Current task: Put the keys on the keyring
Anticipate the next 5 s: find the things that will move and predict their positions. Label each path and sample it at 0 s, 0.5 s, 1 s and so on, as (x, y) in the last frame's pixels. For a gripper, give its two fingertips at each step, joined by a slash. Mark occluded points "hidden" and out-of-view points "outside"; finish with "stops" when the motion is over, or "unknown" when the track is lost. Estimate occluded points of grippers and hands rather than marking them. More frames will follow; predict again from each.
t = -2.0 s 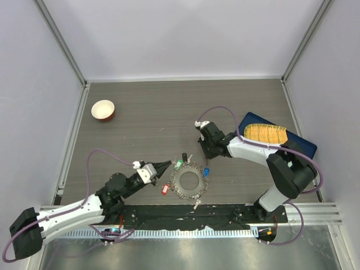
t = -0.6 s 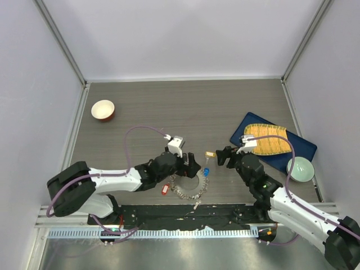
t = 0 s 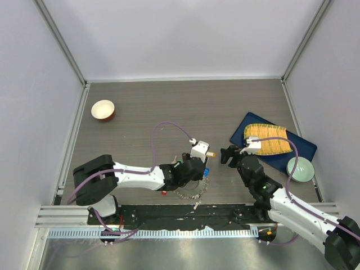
large metal keyring with tagged keys: (189, 181) (189, 181) (189, 181) (189, 180) (187, 179) (173, 178) (169, 178) (168, 178) (166, 176) (166, 169) (166, 167)
robot's left gripper: (201, 164)/(205, 166) (202, 167)/(206, 170) (201, 169)/(204, 171) (201, 168)/(204, 170) (199, 165)/(199, 165) (172, 159)/(173, 159) (158, 153)/(171, 155) (149, 153)/(163, 155) (150, 157)/(164, 160) (149, 158)/(162, 160) (156, 163)/(167, 168)
robot's right gripper: (222, 149)/(236, 150) (220, 151)/(234, 152) (219, 153)/(233, 153) (218, 155)/(231, 155) (213, 157)/(226, 156) (199, 165)/(208, 161) (183, 177)/(187, 172) (182, 186)/(185, 183) (178, 186)/(182, 182) (179, 175)/(179, 174) (175, 168)/(176, 167)

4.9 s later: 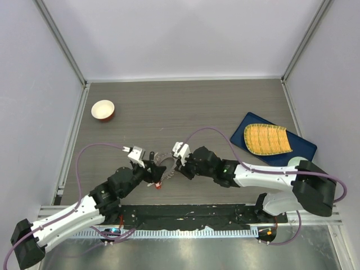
large metal keyring with tagged keys: (165, 167) (171, 167) (176, 168) stops
robot's left gripper: (154, 162)/(165, 166) (164, 165)/(172, 175) (173, 172)/(175, 176) (178, 171)/(181, 176) (176, 169)/(179, 175) (177, 174)/(178, 178) (176, 171)/(178, 177) (181, 174)/(182, 178) (179, 174)/(179, 174) (176, 173)/(176, 173) (175, 172)/(175, 172)
robot's right gripper: (176, 168)/(176, 168) (176, 166)/(176, 166) (179, 170)/(179, 169) (179, 169)/(179, 169) (179, 171)/(179, 170) (179, 173)/(179, 173) (180, 174)/(180, 173) (180, 175)/(180, 174) (182, 172)/(182, 169) (184, 167)/(186, 163) (179, 173)/(180, 168)

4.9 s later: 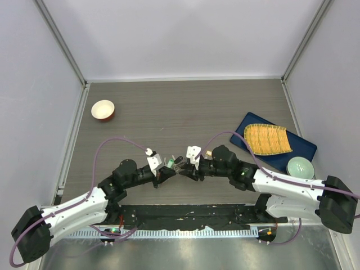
large metal keyring with tagged keys: (176, 169) (176, 168) (177, 170) (177, 168) (168, 159) (169, 167) (166, 171) (172, 172) (171, 172) (167, 173) (168, 175)
robot's left gripper: (175, 172)/(175, 172) (175, 172)/(175, 172) (173, 169)/(177, 176) (168, 164)/(173, 172) (153, 137)/(166, 151) (160, 150)/(165, 162) (165, 159)/(168, 164) (169, 161)/(170, 164) (170, 163)/(170, 163) (166, 165)/(166, 165) (167, 168)/(167, 168)
robot's right gripper: (180, 173)/(181, 168) (177, 171)/(177, 170) (174, 163)/(174, 163) (170, 155)/(170, 155) (173, 150)/(173, 149) (171, 158)/(171, 157) (171, 161)/(171, 161) (170, 162)/(170, 162) (171, 161)/(171, 161) (177, 161)/(178, 151) (185, 155)/(193, 146)

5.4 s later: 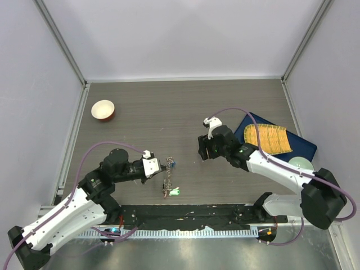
key with yellow tag: hidden hidden (210, 156) (209, 156) (208, 154) (202, 149) (192, 157) (184, 168) (182, 170) stops
robot's right gripper: (200, 152)/(211, 147) (207, 153)/(211, 152) (206, 151)/(208, 150) (206, 152)/(208, 152) (207, 154)/(208, 154) (204, 145)/(204, 145) (193, 155)/(193, 155) (185, 167)/(185, 167) (181, 169)/(181, 169) stops

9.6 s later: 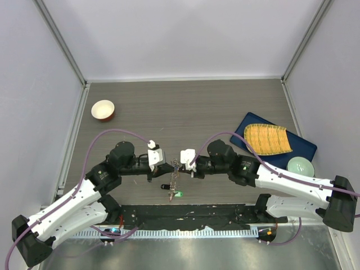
large metal keyring with tagged keys: (174, 178) (174, 177) (177, 179) (176, 177) (176, 175) (176, 178) (178, 179) (181, 180) (183, 181) (183, 181) (181, 180)
robot's left gripper: (174, 170)/(174, 170) (176, 169)/(176, 169) (176, 166)/(176, 167) (173, 160)/(173, 160) (172, 157)/(172, 157) (162, 148)/(164, 151) (166, 151)/(172, 158) (178, 161)/(181, 172) (185, 165)/(186, 171) (187, 170)/(187, 170) (181, 165)/(181, 165)
robot's right gripper: (179, 170)/(179, 170) (179, 170)/(179, 170) (179, 170)/(179, 170) (177, 169)/(177, 169) (176, 167)/(176, 167) (179, 167)/(179, 167) (183, 168)/(183, 168) (188, 169)/(188, 169) (188, 170)/(188, 170) (188, 170)/(188, 170) (187, 168)/(187, 167)

